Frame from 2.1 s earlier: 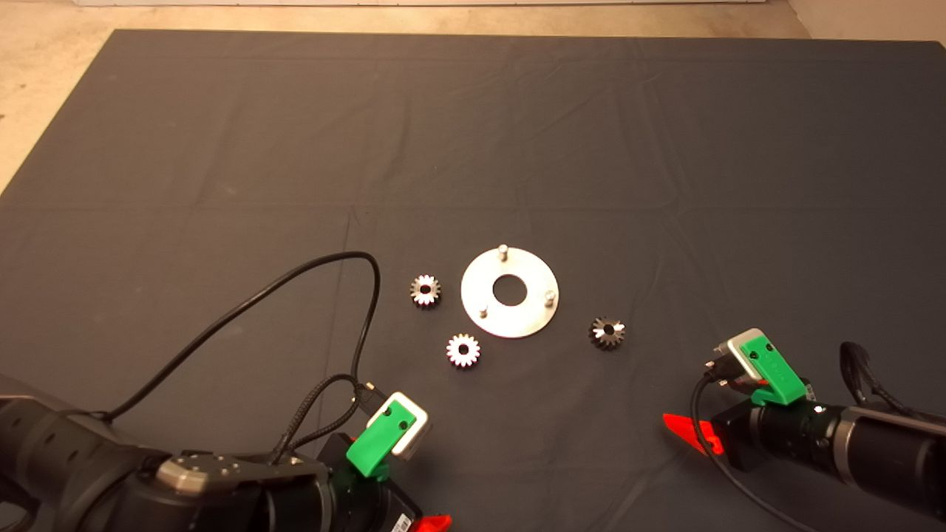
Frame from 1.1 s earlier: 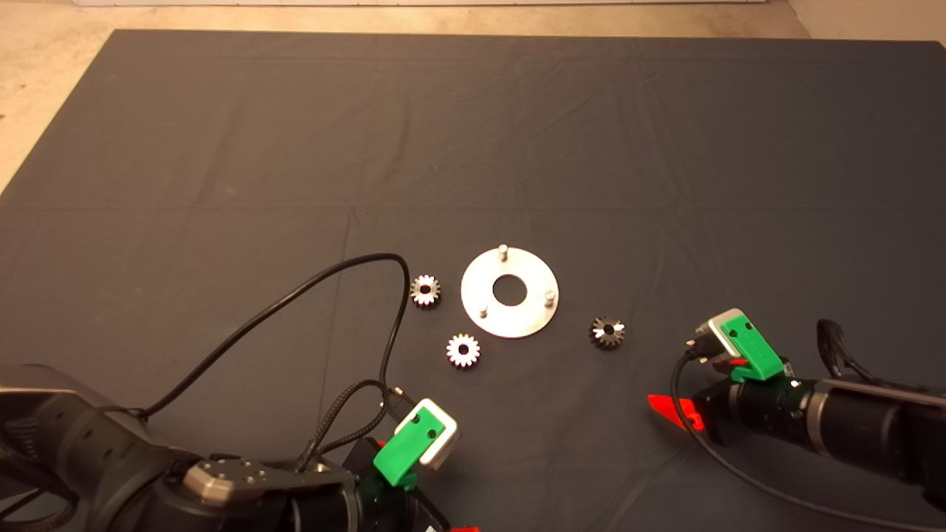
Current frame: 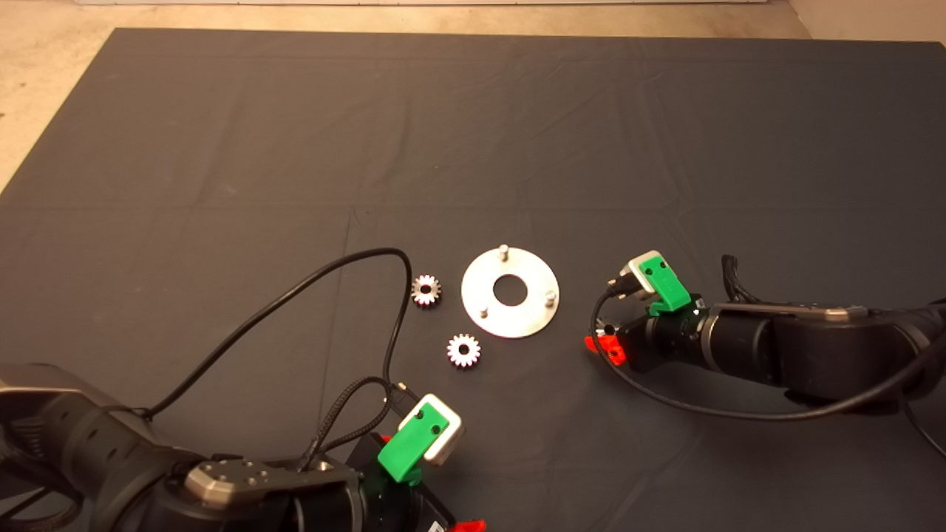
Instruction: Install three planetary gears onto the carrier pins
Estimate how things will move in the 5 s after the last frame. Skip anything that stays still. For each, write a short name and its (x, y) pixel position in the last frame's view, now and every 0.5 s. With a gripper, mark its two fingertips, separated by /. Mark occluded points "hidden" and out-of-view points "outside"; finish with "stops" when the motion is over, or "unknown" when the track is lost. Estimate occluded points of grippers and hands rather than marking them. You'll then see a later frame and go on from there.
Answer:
robot's right gripper: (592, 335)/(645, 310) (592, 337)/(645, 312) (592, 341)/(642, 318) (595, 342)/(639, 321) (597, 349)/(637, 330) (596, 345)/(633, 328) (595, 344)/(626, 329) (598, 342)/(623, 329) (596, 340)/(621, 328) stops

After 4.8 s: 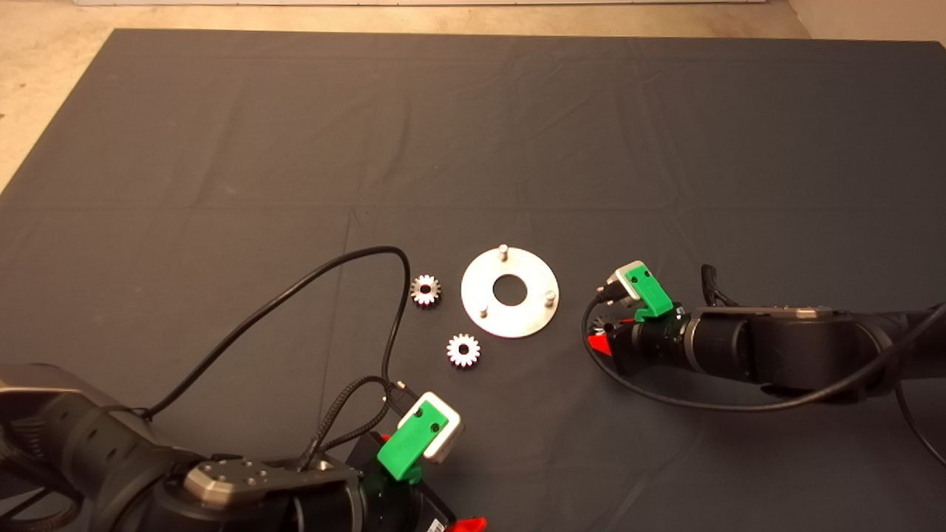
small steel gear: (606, 331) (605, 330) (606, 318) (603, 301) (600, 283) (575, 279) (562, 282) (564, 279) (559, 279) (554, 285) (555, 287)
robot's right gripper: (594, 335)/(615, 325) (594, 334)/(615, 324) (596, 324)/(615, 315) (597, 312)/(616, 304) (592, 289)/(609, 280) (567, 283)/(584, 273) (549, 288)/(566, 278) (556, 283)/(574, 273) (549, 287)/(566, 277) stops

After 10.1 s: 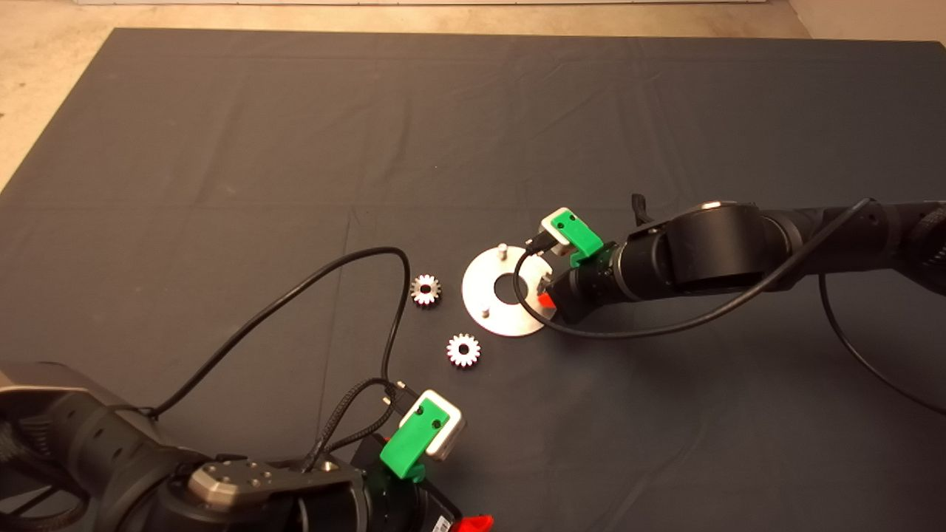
robot's left gripper: (416, 460)/(481, 518) (416, 460)/(481, 518) (416, 456)/(481, 512) (416, 455)/(482, 511) (416, 455)/(482, 511) (414, 439)/(480, 494) (414, 435)/(480, 490) (420, 422)/(486, 478) (443, 377)/(503, 426) (436, 359)/(491, 406) (427, 347)/(478, 392)
robot's right gripper: (544, 294)/(562, 282) (544, 295)/(562, 281) (541, 297)/(564, 281) (552, 306)/(576, 287) (608, 321)/(633, 297) (688, 314)/(718, 294) (681, 367)/(710, 348) (685, 359)/(715, 340) stops

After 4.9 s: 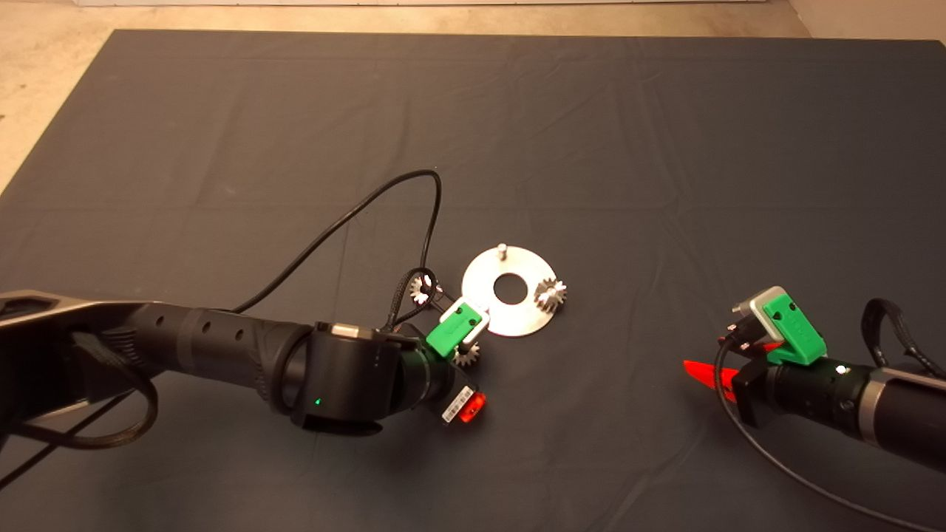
robot's left gripper: (427, 348)/(478, 394) (430, 333)/(481, 378) (438, 329)/(488, 371) (445, 331)/(489, 368) (448, 335)/(487, 368) (449, 336)/(485, 367) (449, 349)/(482, 379) (451, 354)/(479, 379) (457, 351)/(482, 373) (458, 350)/(481, 370) (459, 349)/(479, 366)

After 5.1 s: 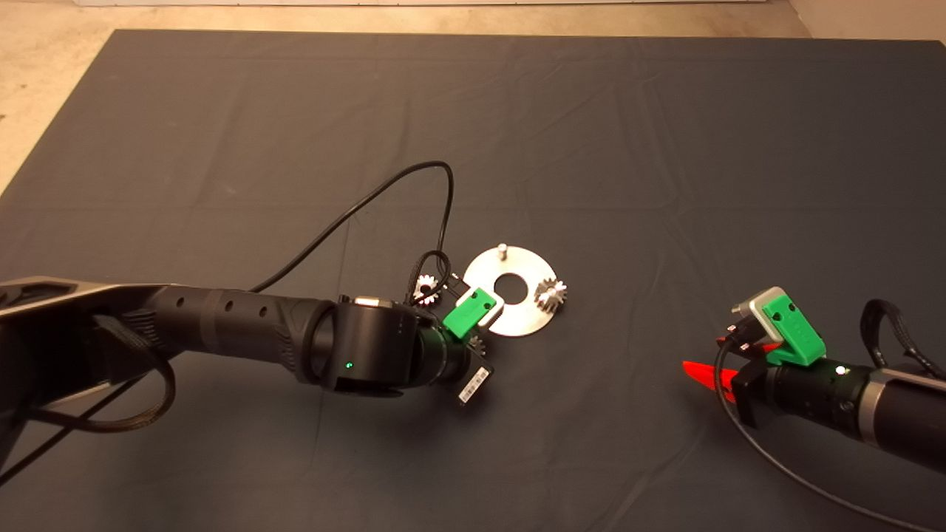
small steel gear: (469, 349) (471, 344) (469, 334) (472, 317) (475, 306) (477, 298) (476, 288) (477, 282) (482, 284) hidden hidden
robot's left gripper: (460, 349)/(478, 366) (463, 347)/(480, 362) (461, 340)/(476, 353) (459, 325)/(474, 337) (459, 317)/(473, 329) (468, 301)/(482, 313) (464, 293)/(477, 305) (466, 287)/(480, 299) (483, 291)/(497, 304) (485, 288)/(498, 300) (485, 283)/(499, 295)

